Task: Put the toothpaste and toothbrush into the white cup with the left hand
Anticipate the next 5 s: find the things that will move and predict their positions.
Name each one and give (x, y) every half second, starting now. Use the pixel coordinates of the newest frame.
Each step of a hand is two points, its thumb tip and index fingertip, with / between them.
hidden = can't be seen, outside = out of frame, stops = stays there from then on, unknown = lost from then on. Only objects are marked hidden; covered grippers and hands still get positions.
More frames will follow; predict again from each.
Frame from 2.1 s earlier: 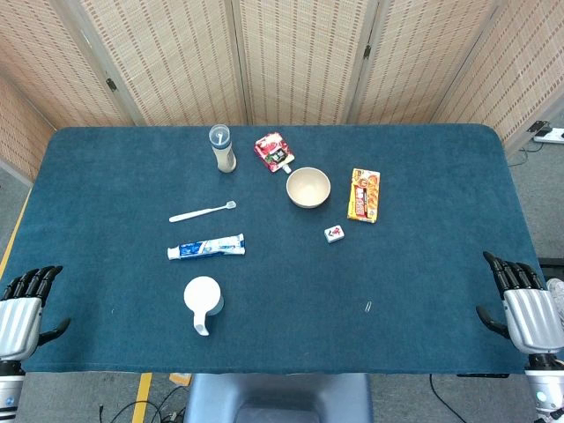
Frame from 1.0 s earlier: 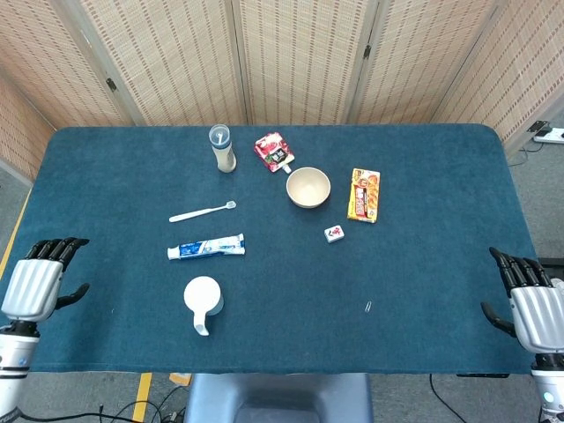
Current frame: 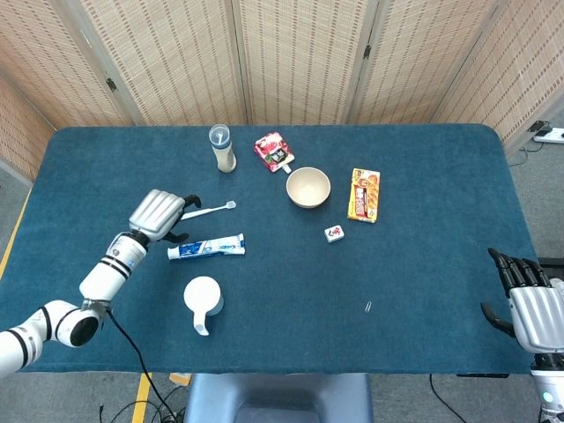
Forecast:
blue and white toothpaste tube: (208, 248) (208, 248) (208, 248) (209, 251) (210, 251) (206, 246) (193, 233) (185, 237) (180, 260) (184, 284) (191, 291)
left robot hand: (188, 235)/(199, 206) (211, 252)/(225, 224) (210, 258)/(224, 229) (216, 266)/(228, 242) (214, 264)/(226, 242) (212, 257)/(221, 237) (197, 241)/(198, 219) (182, 248)/(184, 221) (174, 271)/(182, 247) (178, 295)/(187, 271) (185, 303)/(194, 279)

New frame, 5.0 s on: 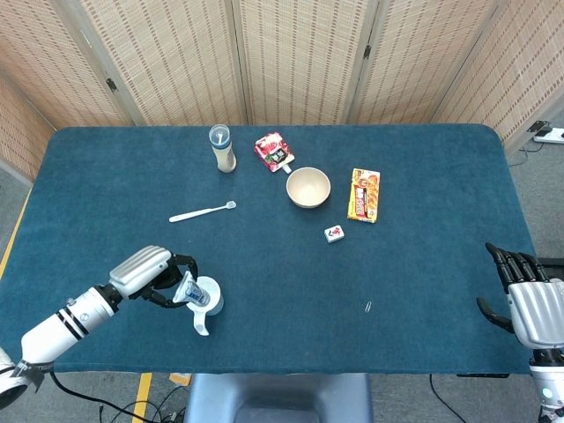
left robot hand: (185, 303)/(195, 279) (187, 299)/(199, 276) (187, 290)/(201, 269) (167, 260)/(181, 229) (150, 218)/(157, 192) (167, 207)/(173, 186) (180, 213)/(189, 200) (192, 219)/(201, 206) (198, 225)/(209, 211) (204, 225)/(213, 215) (197, 216)/(204, 204)
right robot hand: (478, 299)/(486, 243) (478, 298)/(486, 243) (478, 298)/(486, 243) (479, 298)/(488, 243) (478, 298)/(487, 244) (481, 299)/(490, 245) (481, 299)/(490, 244) (484, 298)/(493, 244) (486, 300)/(496, 245) stops

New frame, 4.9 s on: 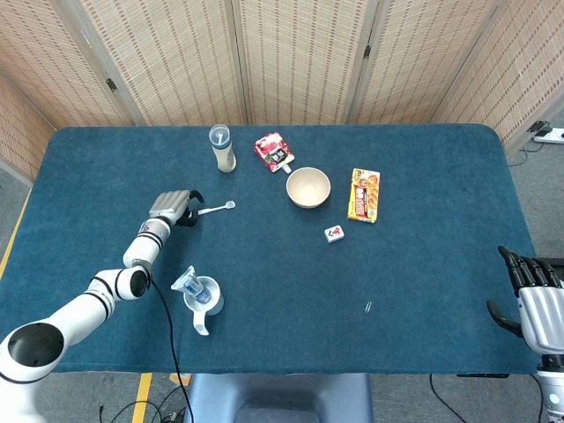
white toothbrush: (202, 211) (204, 216) (204, 220) (204, 221) (204, 222) (204, 224) (204, 226) (200, 222) (183, 218) (158, 223) (142, 241)
left robot hand: (196, 213)/(203, 202) (201, 227)/(209, 214) (200, 227)/(209, 214) (198, 227)/(203, 215) (201, 230)/(205, 218) (202, 232)/(206, 219) (203, 233)/(207, 221) (199, 229)/(203, 218) (186, 221)/(184, 213) (162, 227)/(159, 217) (146, 249)/(141, 231)
right robot hand: (488, 301)/(499, 247) (486, 300)/(497, 246) (487, 301)/(498, 247) (488, 302)/(499, 248) (489, 302)/(501, 248) (490, 302)/(501, 248) (491, 302)/(502, 249) (488, 302)/(501, 249) (481, 300)/(491, 246) (483, 290)/(492, 235) (489, 283)/(499, 226)

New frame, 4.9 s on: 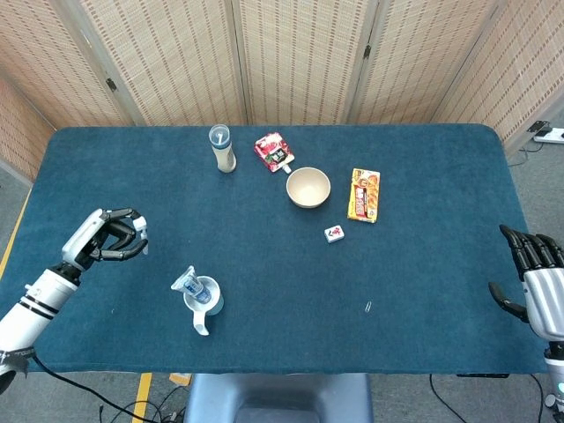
white toothbrush: (143, 234) (140, 270) (154, 287) (175, 292) (178, 291) (180, 290) (186, 292) (194, 298) (205, 298) (215, 291) (215, 291)
left robot hand: (146, 241)/(141, 223) (145, 277)/(143, 264) (159, 295)/(158, 281) (176, 298)/(174, 284) (178, 298)/(175, 282) (181, 297)/(177, 280) (187, 298)/(182, 281) (191, 300)/(188, 284) (180, 295)/(182, 276) (142, 270)/(142, 250) (106, 246)/(103, 231)

